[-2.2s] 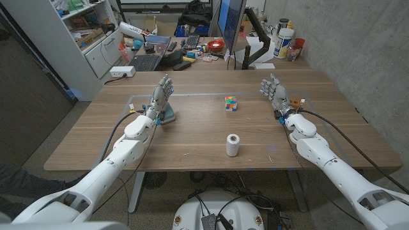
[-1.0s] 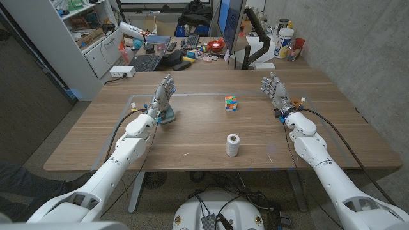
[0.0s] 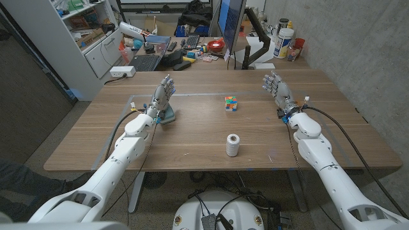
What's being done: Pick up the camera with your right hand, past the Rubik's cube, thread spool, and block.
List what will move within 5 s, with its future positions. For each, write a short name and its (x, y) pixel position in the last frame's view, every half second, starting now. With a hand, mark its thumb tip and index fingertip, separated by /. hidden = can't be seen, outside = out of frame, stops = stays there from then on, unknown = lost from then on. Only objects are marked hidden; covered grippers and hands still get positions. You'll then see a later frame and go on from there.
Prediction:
right robot hand: (270, 79)/(272, 72) (272, 78)/(274, 71) (273, 77)/(275, 70) (275, 77)/(277, 70) (277, 77)/(279, 70) (279, 77)/(281, 71) (282, 78)/(283, 71) (283, 79)/(285, 73) (284, 80)/(286, 74) (286, 82)/(288, 76) (288, 84)/(291, 79)

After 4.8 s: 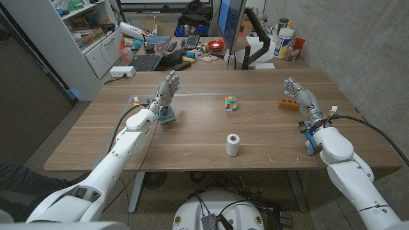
right robot hand: (288, 84)/(289, 77) (289, 86)/(292, 80) (293, 88)/(296, 83) (297, 89)/(299, 85) (296, 93)/(298, 88) (297, 95)/(300, 91) (298, 97)/(303, 94) (299, 99)/(305, 97) (301, 102)/(309, 99) (302, 104)/(312, 101) (304, 106)/(315, 102)

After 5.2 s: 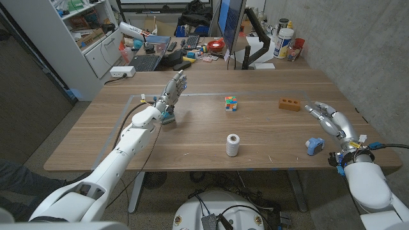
right robot hand: (305, 107)/(316, 103) (305, 110)/(317, 105) (305, 112)/(318, 106) (305, 114)/(320, 106) (304, 115)/(320, 106) (303, 118)/(319, 107) (301, 121)/(317, 109) (299, 124)/(316, 111) (299, 128)/(315, 114) (298, 130)/(315, 116) (298, 132)/(315, 118)

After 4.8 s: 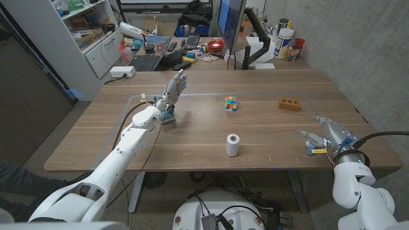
right robot hand: (298, 131)/(315, 118) (298, 133)/(315, 119) (298, 135)/(315, 121) (298, 136)/(315, 122) (297, 137)/(315, 124) (297, 138)/(316, 126) (297, 139)/(316, 127) (297, 140)/(316, 129) (297, 141)/(316, 131) (298, 143)/(316, 133) (300, 144)/(316, 135)

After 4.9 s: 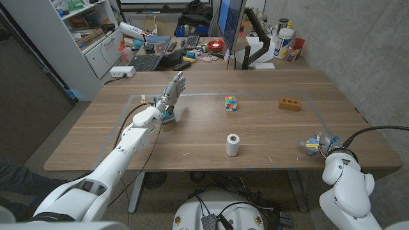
small blue toy camera: (314, 146) (315, 146) (315, 146) (316, 146) (316, 145) (316, 144) (316, 140) (316, 136) (317, 130) (319, 125) (320, 119)
right robot hand: (300, 144)/(316, 135) (302, 145)/(315, 135) (304, 145)/(315, 135) (306, 145)/(314, 135) (306, 144)/(314, 134) (307, 143)/(314, 133) (307, 140)/(314, 130) (307, 136)/(314, 127) (308, 131)/(315, 122) (310, 126)/(315, 117) (310, 120)/(316, 111)

